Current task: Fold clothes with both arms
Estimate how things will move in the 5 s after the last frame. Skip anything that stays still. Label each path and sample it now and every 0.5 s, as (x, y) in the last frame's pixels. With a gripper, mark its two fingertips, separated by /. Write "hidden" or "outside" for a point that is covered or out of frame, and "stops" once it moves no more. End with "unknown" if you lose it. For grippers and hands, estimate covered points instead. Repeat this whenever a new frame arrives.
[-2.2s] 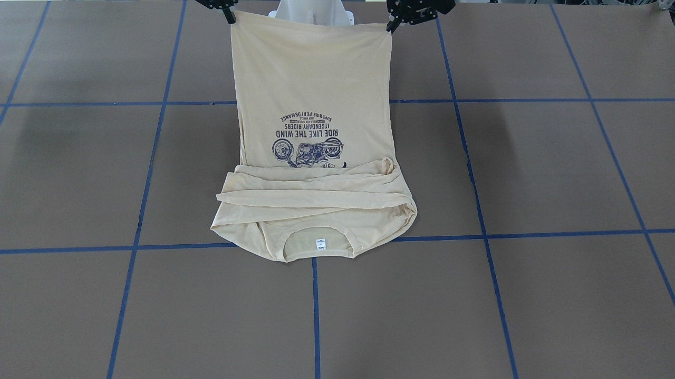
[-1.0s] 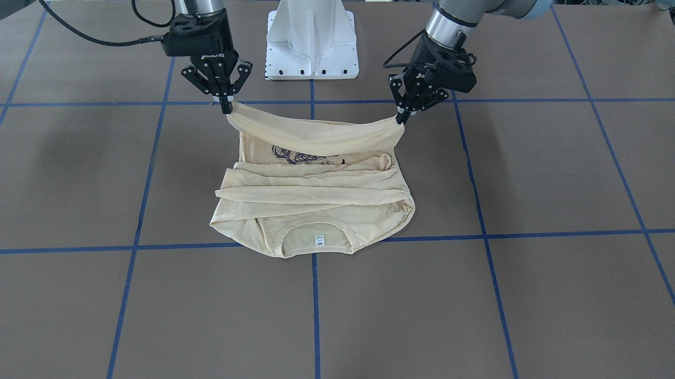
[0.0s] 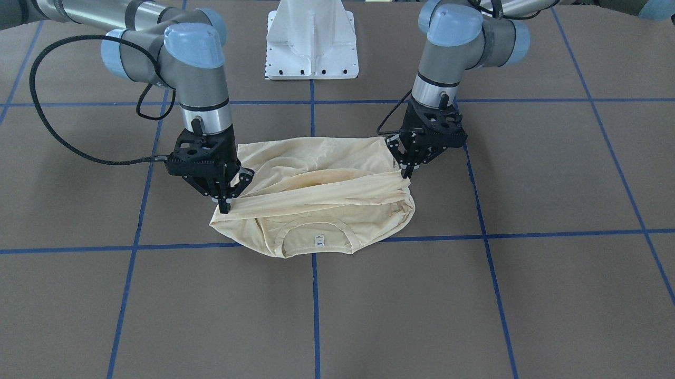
cream printed T-shirt: (315, 194) (315, 195) (316, 196) (317, 197) (317, 198) (317, 199) (317, 199) (317, 199) (318, 199) (320, 199) (337, 207)
robot's left gripper: (406, 182)/(406, 182) (405, 194)/(404, 194) (412, 200)/(411, 200) (418, 205)/(415, 205) (424, 197)/(395, 193) (427, 180)/(390, 172) (414, 163)/(381, 152) (395, 150)/(373, 142) (387, 148)/(378, 145) (387, 148)/(386, 148) (423, 183)/(423, 183)
robot's right gripper: (229, 218)/(229, 218) (234, 234)/(233, 234) (241, 243)/(240, 243) (241, 247)/(239, 247) (247, 246)/(216, 247) (221, 230)/(175, 235) (212, 226)/(166, 232) stops

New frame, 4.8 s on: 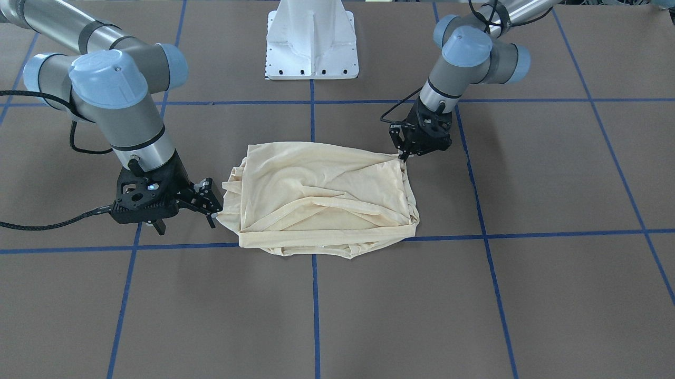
cream printed T-shirt: (321, 199) (359, 218) (370, 234) (378, 249) stops
robot's left gripper: (401, 161)/(400, 161) (455, 222)/(454, 222) (453, 296)/(453, 296) (482, 320)/(466, 315) (538, 299)/(495, 283) (543, 291)/(498, 275) stops
robot's right gripper: (213, 225)/(166, 232) (214, 224)/(168, 231) (215, 222)/(169, 229) (236, 216)/(191, 222) (304, 221)/(262, 221) (327, 225)/(298, 223) (324, 224)/(301, 223) (322, 221)/(305, 221) (314, 220)/(312, 220) (306, 217)/(306, 217) (305, 215)/(305, 215)

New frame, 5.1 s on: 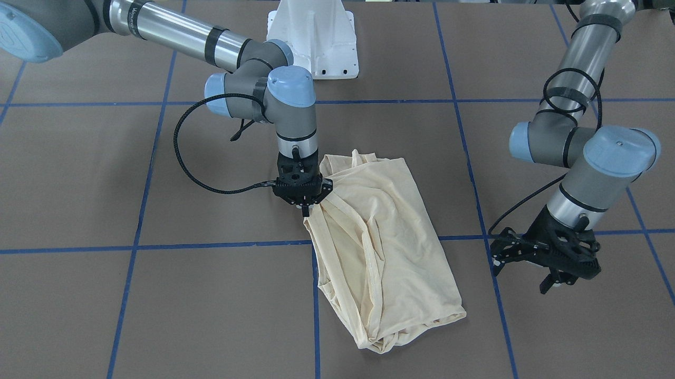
cream printed T-shirt: (379, 252) (357, 245) (340, 233) (325, 223) (320, 218) stops
robot's right gripper: (304, 215)/(304, 215) (286, 208)/(286, 208) (271, 188)/(271, 188) (261, 163)/(261, 163) (265, 163)/(263, 163) (308, 177)/(279, 178) (317, 185)/(284, 186) (309, 183)/(284, 184) (312, 177)/(290, 179) (311, 174)/(292, 176) (301, 177)/(300, 177)

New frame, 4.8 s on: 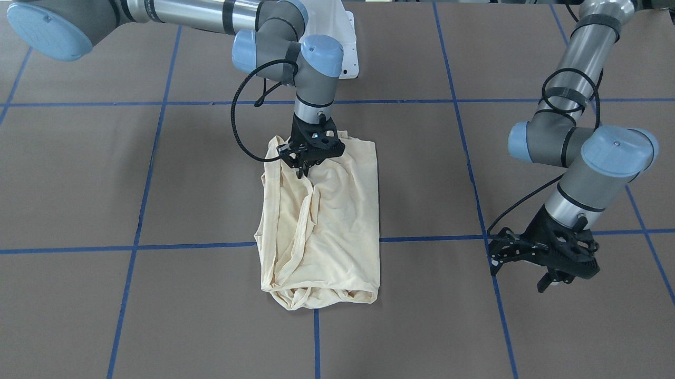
robot's left gripper: (537, 288)/(494, 273) (536, 288)/(493, 273) (535, 288)/(492, 272) (534, 287)/(491, 272) (533, 287)/(490, 272) (511, 272)/(469, 259) (435, 203)/(399, 190) (398, 169)/(365, 161) (386, 157)/(357, 152) (377, 153)/(356, 149) (359, 143)/(358, 143)
robot's right gripper: (305, 176)/(298, 177) (300, 177)/(300, 177) (267, 174)/(267, 174) (244, 166)/(244, 166) (257, 164)/(238, 165) (280, 156)/(241, 160) (277, 151)/(238, 156) stops

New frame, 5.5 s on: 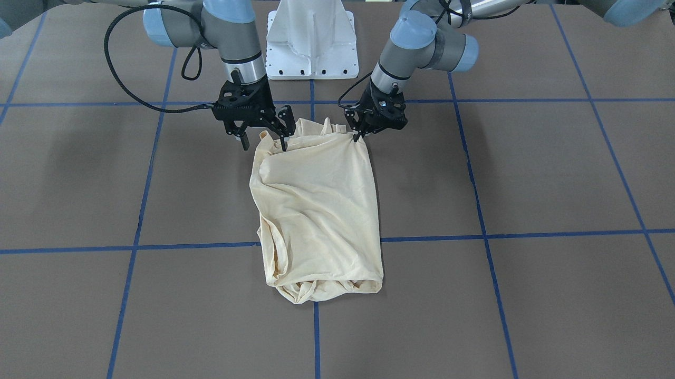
cream printed T-shirt: (317, 211) (317, 211) (317, 211) (317, 211) (312, 198) (306, 186) (301, 174) (298, 163) (296, 155) (296, 166) (297, 174)
robot's left gripper: (358, 141)/(356, 141) (357, 141)/(356, 140) (357, 141)/(355, 140) (357, 141)/(355, 140) (356, 140)/(354, 140) (348, 125)/(346, 125) (333, 79)/(331, 79) (337, 68)/(335, 68) (341, 94)/(339, 94) (343, 128)/(341, 128) (349, 164)/(347, 164)
robot's right gripper: (284, 150)/(249, 149) (295, 156)/(266, 152) (295, 164)/(267, 158) (295, 163)/(274, 158) (286, 159)/(284, 158) (278, 136)/(276, 136) (274, 89)/(272, 89) (268, 87)/(266, 87) (268, 124)/(266, 124) (270, 146)/(269, 146) (273, 176)/(272, 175)

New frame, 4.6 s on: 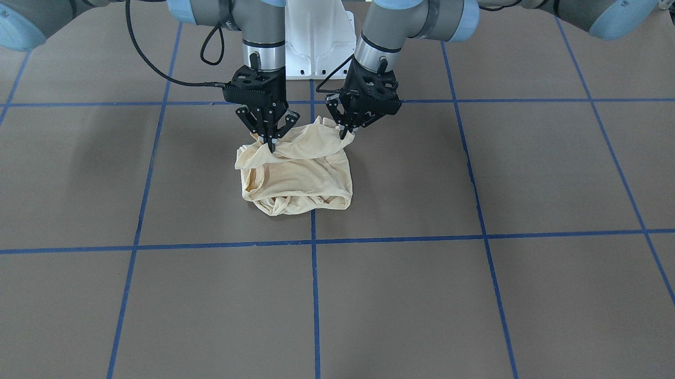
robot's left gripper: (345, 140)/(343, 139) (350, 171)/(348, 171) (370, 188)/(350, 185) (437, 173)/(394, 162) (574, 169)/(522, 154) outside outside outside outside outside outside
robot's right gripper: (271, 153)/(269, 153) (277, 184)/(274, 184) (277, 200)/(248, 198) (213, 194)/(167, 196) (61, 170)/(6, 179) outside outside outside outside stops

